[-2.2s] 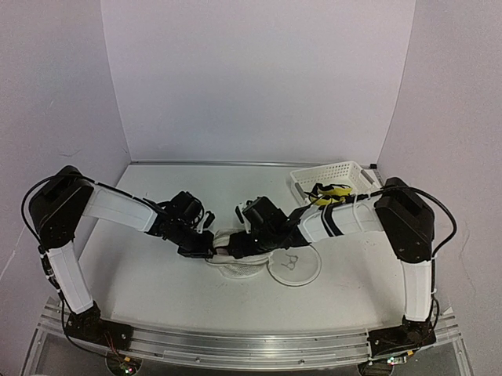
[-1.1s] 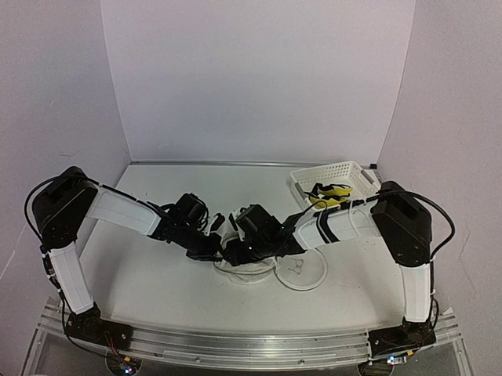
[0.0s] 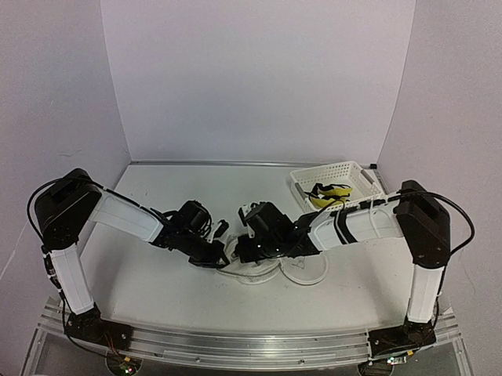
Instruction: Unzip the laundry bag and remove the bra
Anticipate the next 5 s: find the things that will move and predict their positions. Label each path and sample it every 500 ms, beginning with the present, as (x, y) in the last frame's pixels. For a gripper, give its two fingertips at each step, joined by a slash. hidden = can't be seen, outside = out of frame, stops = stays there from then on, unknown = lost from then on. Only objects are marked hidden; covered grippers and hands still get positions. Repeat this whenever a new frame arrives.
white mesh laundry bag: (271, 260) (277, 263) (279, 267) (277, 272) (275, 277) (275, 280) stops
pink bra with black straps: hidden hidden (264, 250) (262, 248) (261, 245) (279, 224) (309, 190) (320, 162) (329, 135) (324, 130) (322, 142)
robot's left gripper: (228, 266)/(228, 266) (236, 262)/(236, 262) (231, 263)/(231, 263) (232, 261)/(232, 261) (239, 245)/(239, 245) (236, 249)/(236, 249) (235, 252)/(235, 252) stops
robot's right gripper: (240, 251)/(241, 250) (258, 252)/(259, 252) (278, 241)/(279, 241) (263, 253)/(263, 252) (259, 261)/(259, 260) (278, 201)/(279, 200) (319, 147)/(320, 147) (340, 103)/(342, 103) (334, 93)/(335, 93) (325, 95)/(326, 95) (323, 113)/(324, 112)

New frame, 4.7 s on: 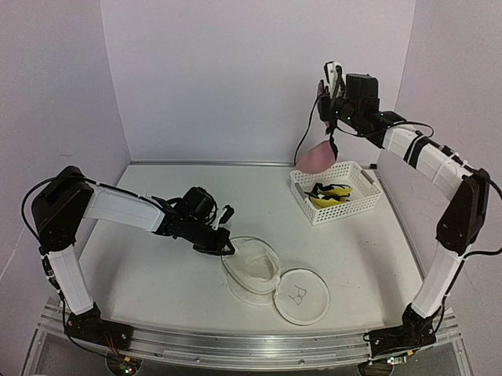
white mesh laundry bag: (275, 283) (275, 283) (275, 283) (275, 283) (275, 283) (274, 282) (271, 279) (267, 272) (263, 270) (258, 272) (255, 273)
pink bra with black straps: (320, 132) (323, 153) (323, 181) (325, 185) (322, 189) stops
robot's left gripper: (233, 252)/(233, 252) (232, 252)/(232, 252) (232, 254)/(232, 254) (232, 255)/(232, 255) (232, 254)/(232, 254) (233, 251)/(233, 251) (230, 246)/(230, 246) (230, 234)/(230, 234) (227, 234)/(227, 234) (225, 238)/(225, 238) (223, 241)/(223, 241)
robot's right gripper: (323, 99)/(325, 98) (324, 127)/(325, 127) (326, 168)/(327, 168) (331, 178)/(333, 178) (318, 181)/(329, 180) (325, 172)/(339, 172) (326, 195)/(343, 198) (333, 210)/(350, 219) (303, 245)/(315, 248) (288, 257)/(302, 257) (284, 270)/(294, 270)

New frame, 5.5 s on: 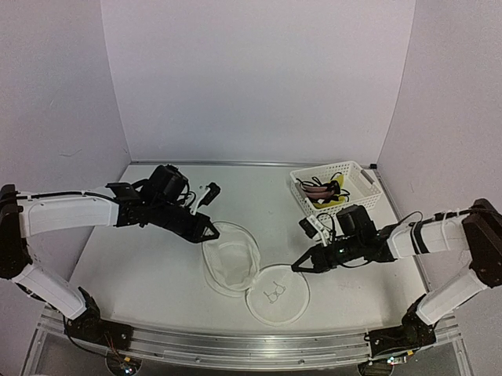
white mesh laundry bag: (253, 274) (258, 243) (252, 240) (243, 222) (228, 220) (234, 223) (236, 229) (230, 237) (230, 245) stops
robot's left gripper: (217, 235)/(217, 235) (198, 209)/(198, 209) (197, 214)/(197, 214) (196, 221)/(196, 221) (199, 233)/(199, 233) (208, 239)/(208, 239) (210, 225)/(210, 225) (215, 239)/(215, 239) (216, 245)/(216, 245) (219, 255)/(227, 257) (198, 243)/(212, 245)
robot's right gripper: (293, 268)/(293, 268) (307, 231)/(307, 231) (294, 226)/(294, 226) (265, 188)/(266, 189) (231, 176)/(231, 177) (209, 179)/(209, 179) (237, 187)/(237, 188) (253, 201)/(253, 202) (246, 204)/(246, 205) (232, 207)/(233, 207) (232, 209)/(233, 209)

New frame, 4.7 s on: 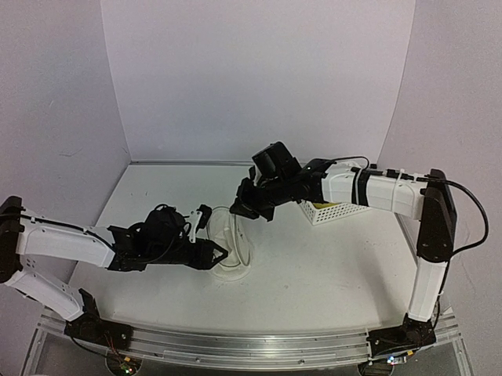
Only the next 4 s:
white mesh laundry bag: (229, 244) (227, 241) (231, 244) (235, 248) (237, 247) stops
robot's left gripper: (215, 251)/(226, 254) (186, 242)/(201, 242) (176, 241)/(192, 241) (171, 240)/(187, 239) (171, 236)/(188, 235) (162, 219)/(186, 218) (151, 200)/(181, 198) (133, 192)/(159, 183) (113, 175)/(140, 165)
robot's right gripper: (232, 211)/(233, 211) (226, 210)/(227, 210) (208, 233)/(209, 233) (211, 256)/(213, 255) (209, 252)/(224, 249) (215, 221)/(245, 216) (257, 207)/(291, 203) (329, 191)/(359, 194) (367, 188)/(395, 192)

